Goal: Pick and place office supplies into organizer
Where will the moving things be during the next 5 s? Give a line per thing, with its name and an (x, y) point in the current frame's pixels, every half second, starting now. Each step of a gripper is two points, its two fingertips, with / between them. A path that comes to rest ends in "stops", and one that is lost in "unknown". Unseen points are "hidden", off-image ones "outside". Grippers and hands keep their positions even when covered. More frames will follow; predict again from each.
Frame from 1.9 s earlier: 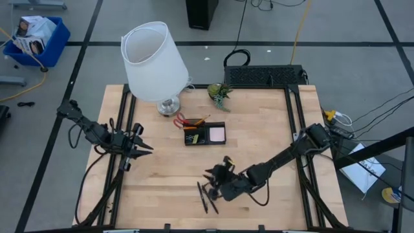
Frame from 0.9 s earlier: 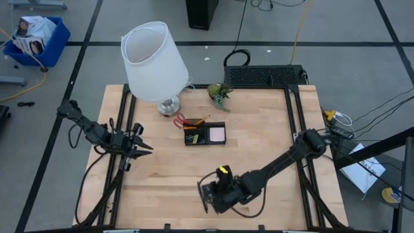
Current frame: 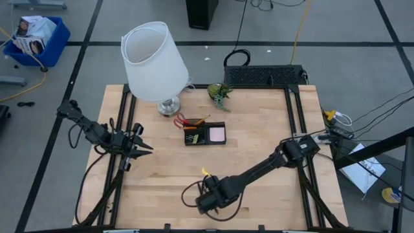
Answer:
robot's right gripper: (213, 202)/(217, 200) (208, 201)/(212, 199) (211, 207)/(215, 205) (212, 206)/(216, 204) (213, 204)/(217, 202) (214, 201)/(217, 199) (213, 200)/(216, 198) (218, 198)/(220, 196) (219, 194)/(220, 192) (224, 180)/(224, 178) (223, 172)/(223, 170)

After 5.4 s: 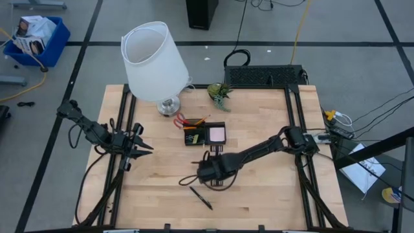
black pen: (206, 162) (205, 155) (202, 138) (199, 132) (195, 125) stops
robot's right gripper: (212, 164)/(212, 162) (210, 154)/(210, 153) (204, 134)/(204, 132) (191, 131)/(191, 130) (194, 120)/(194, 119) (194, 120)/(195, 119) (193, 120)/(194, 119) (192, 123)/(193, 121) (190, 126)/(192, 119) (195, 165)/(195, 158) (193, 194)/(195, 187)

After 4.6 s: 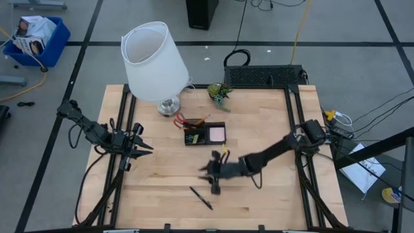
black pen: (201, 198) (201, 198) (201, 198) (201, 198) (200, 200) (198, 203) (197, 204) (195, 207) (193, 211) stops
robot's right gripper: (197, 174)/(198, 168) (193, 198)/(194, 192) (201, 196)/(204, 191) (200, 201)/(202, 196) (199, 196)/(202, 191) (191, 205)/(193, 200) (195, 202)/(198, 196) (196, 206)/(198, 201) (198, 201)/(199, 198) (197, 199)/(198, 196) (202, 188)/(203, 187)

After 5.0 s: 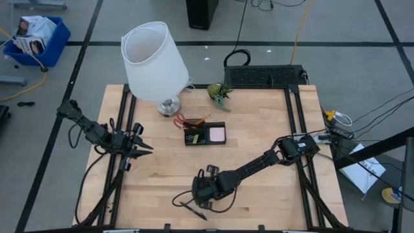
black pen: (193, 211) (193, 211) (193, 211) (193, 211) (193, 211) (193, 211) (193, 211) (194, 210) (196, 202) (199, 195) (199, 192)
robot's right gripper: (202, 188)/(203, 187) (210, 195)/(210, 194) (226, 198)/(226, 197) (210, 221)/(210, 221) (195, 219)/(195, 219) (197, 217)/(197, 217) (195, 219)/(195, 219) (200, 217)/(200, 217) (205, 206)/(205, 206) (207, 193)/(207, 193) (204, 191)/(204, 191)

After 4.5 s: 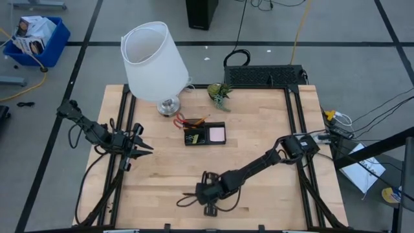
black pen: (199, 195) (199, 192) (199, 189) (199, 188) (199, 188) (199, 191) (199, 192) (198, 188) (204, 177) (208, 157) (205, 131)
robot's right gripper: (207, 193)/(207, 193) (204, 191)/(204, 191) (206, 196)/(205, 188) (215, 186)/(213, 176) (215, 187)/(212, 178) (208, 193)/(205, 184) (215, 189)/(213, 182) (214, 186)/(214, 185) (213, 185)/(212, 184) (217, 158)/(216, 156) (215, 127)/(215, 125)

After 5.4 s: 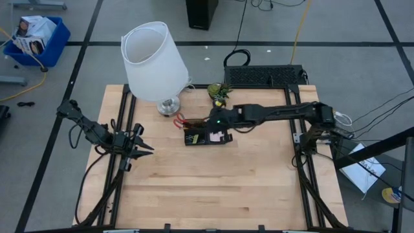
black pen: (192, 124) (192, 124) (186, 125) (182, 126) stops
black pen: (202, 120) (198, 125) (193, 129) (190, 131) (192, 129) (201, 122) (215, 119) (211, 123) (199, 126) (191, 127) (193, 125)
black desk organizer: (204, 133) (204, 133) (199, 132) (195, 131) stops
robot's right gripper: (213, 122)/(213, 120) (207, 121)/(206, 120) (204, 122)/(203, 120) (196, 123)/(194, 121) (198, 114)/(196, 111) (207, 102)/(209, 98) (213, 120)/(213, 120) (209, 126)/(209, 126) (199, 123)/(199, 123) (198, 122)/(198, 122) (191, 117)/(191, 117)

